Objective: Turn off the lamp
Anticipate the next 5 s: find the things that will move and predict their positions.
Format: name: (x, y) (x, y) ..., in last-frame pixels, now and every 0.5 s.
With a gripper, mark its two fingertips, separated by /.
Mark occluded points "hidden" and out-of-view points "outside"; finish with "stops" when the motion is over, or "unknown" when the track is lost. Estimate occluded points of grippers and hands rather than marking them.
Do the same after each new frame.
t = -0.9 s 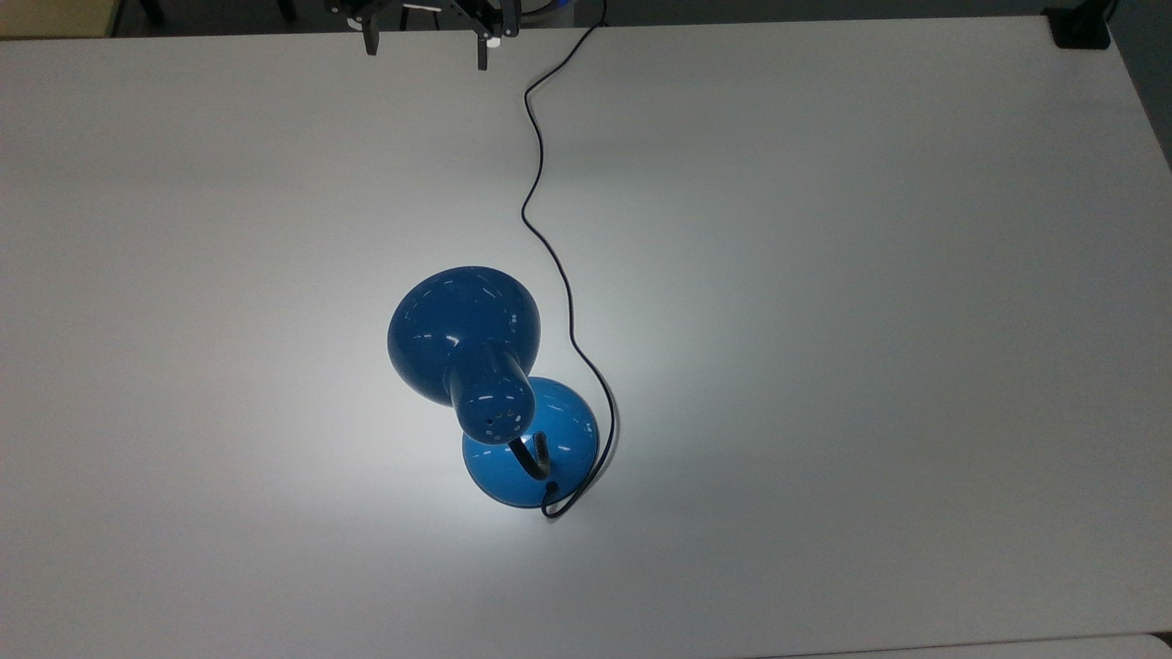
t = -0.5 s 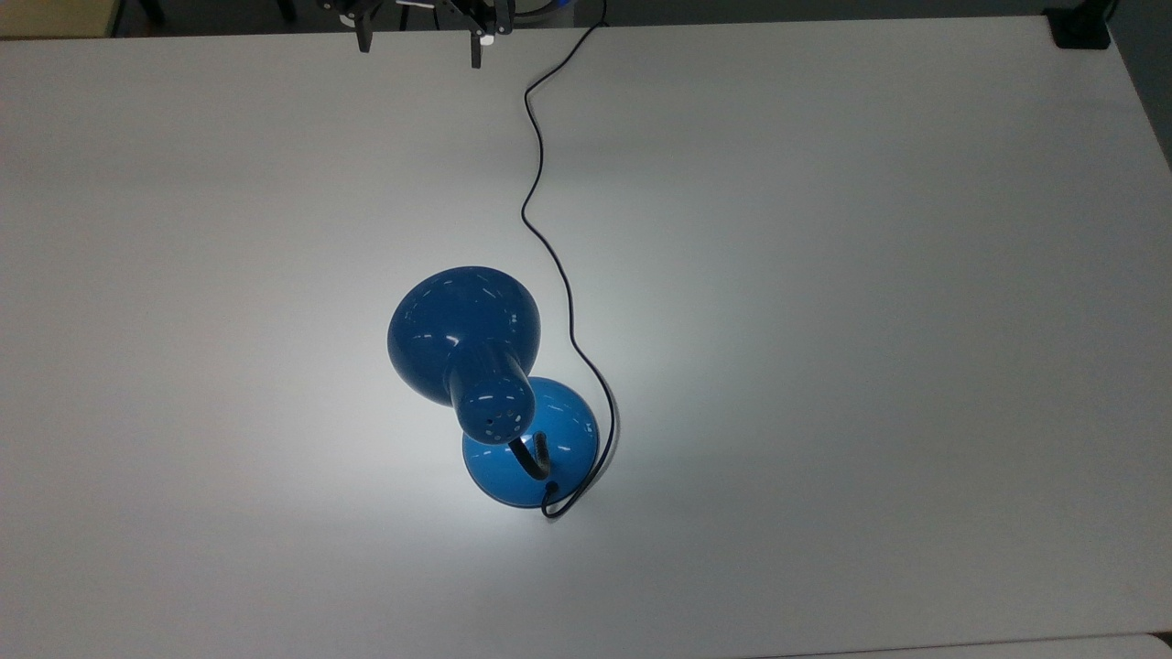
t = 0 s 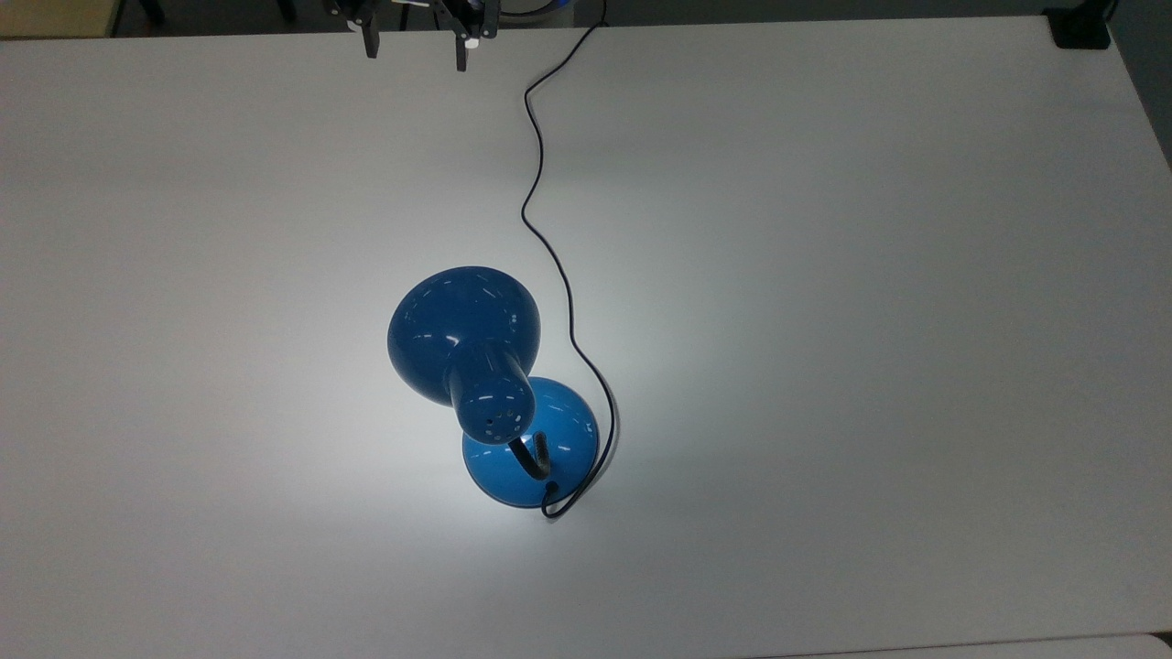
black robot gripper: (372, 57)/(461, 70) (411, 77)/(445, 81) (437, 152)/(446, 152) (458, 256)/(465, 256) (479, 311)/(486, 311) (497, 355)/(504, 355) (506, 377)/(513, 377) (511, 392)/(518, 392) (509, 392)/(516, 392) (494, 353)/(501, 353) (478, 226)/(489, 226)

